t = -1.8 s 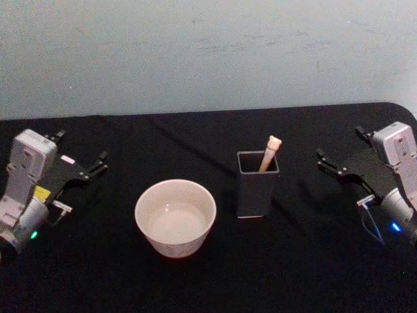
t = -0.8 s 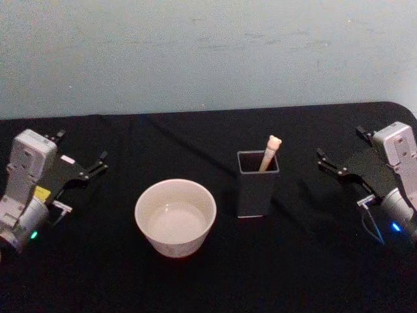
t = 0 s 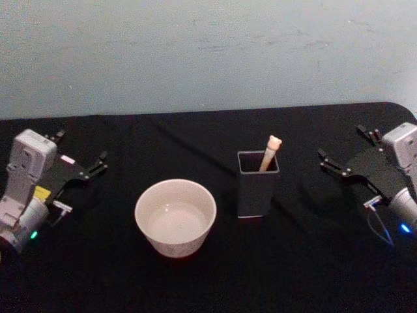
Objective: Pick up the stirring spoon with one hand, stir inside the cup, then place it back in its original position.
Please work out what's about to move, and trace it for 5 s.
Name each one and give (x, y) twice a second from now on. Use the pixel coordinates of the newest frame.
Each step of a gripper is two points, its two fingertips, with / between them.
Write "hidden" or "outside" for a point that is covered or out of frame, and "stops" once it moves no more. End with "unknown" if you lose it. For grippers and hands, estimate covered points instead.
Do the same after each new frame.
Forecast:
spoon with cream bear handle: (262, 172) (262, 172) (262, 172) (262, 172) (262, 172) (262, 172) (262, 172) (262, 172) (265, 171) (265, 171) (268, 166)
robot's right gripper: (324, 152)/(360, 129) (312, 170)/(343, 144) (283, 164)/(312, 140) (267, 155)/(296, 135) (262, 154)/(290, 135) (261, 155)/(289, 137) (261, 154)/(289, 136) (263, 152)/(286, 138) (270, 148)/(281, 142) stops

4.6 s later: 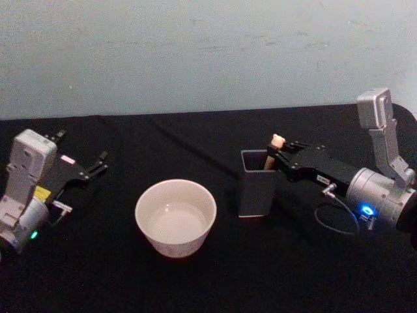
spoon with cream bear handle: (265, 171) (268, 164) (271, 158) (277, 137) (283, 108) (244, 132) (209, 172) (184, 203) (169, 205) (182, 181) (195, 186)
robot's right gripper: (273, 148)/(279, 143) (273, 148)/(279, 143) (276, 141)/(282, 137) (289, 111)/(296, 107) (300, 80)/(307, 76) (257, 101)/(264, 96) (213, 147)/(219, 140) (187, 181)/(192, 174) (163, 186)/(168, 178) (177, 151)/(183, 144) (198, 161)/(204, 154)

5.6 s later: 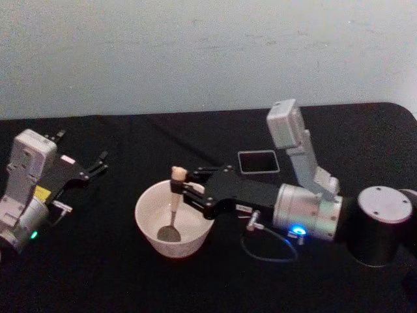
spoon with cream bear handle: (174, 206) (161, 190) (177, 177) (199, 191) (179, 206) (167, 179) (187, 189) (193, 198) (184, 197) (187, 182) (201, 187)
robot's right gripper: (176, 182)/(181, 175) (157, 169)/(163, 162) (173, 147)/(180, 141) (199, 164)/(205, 157) (180, 182)/(185, 174) (167, 154)/(174, 148) (193, 150)/(199, 144) (196, 176)/(201, 169) (172, 171)/(178, 165) (179, 147)/(185, 142) (202, 159)/(208, 154)

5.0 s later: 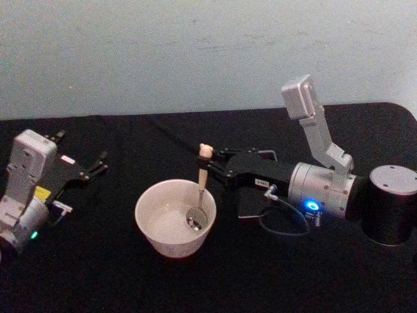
spoon with cream bear handle: (201, 187) (194, 189) (197, 170) (221, 142) (242, 130) (261, 129) (280, 128) (273, 142) (266, 156) (261, 166) (260, 169)
robot's right gripper: (202, 159)/(208, 154) (197, 158)/(203, 154) (204, 137)/(211, 134) (230, 107)/(237, 106) (267, 86)/(273, 86) (297, 83)/(303, 83) (296, 97)/(302, 97) (284, 116)/(290, 115) (274, 134)/(280, 132) (270, 143)/(276, 141) (268, 146)/(274, 144)

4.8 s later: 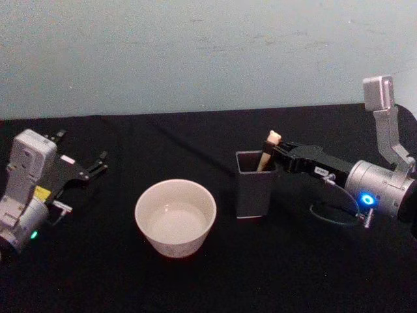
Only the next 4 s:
robot's right gripper: (269, 145)/(275, 143) (268, 146)/(274, 144) (266, 146)/(275, 143) (259, 148)/(281, 141) (258, 148)/(284, 140) (293, 88)/(328, 84) (312, 150)/(351, 139) (310, 161)/(348, 149) (310, 161)/(348, 148)

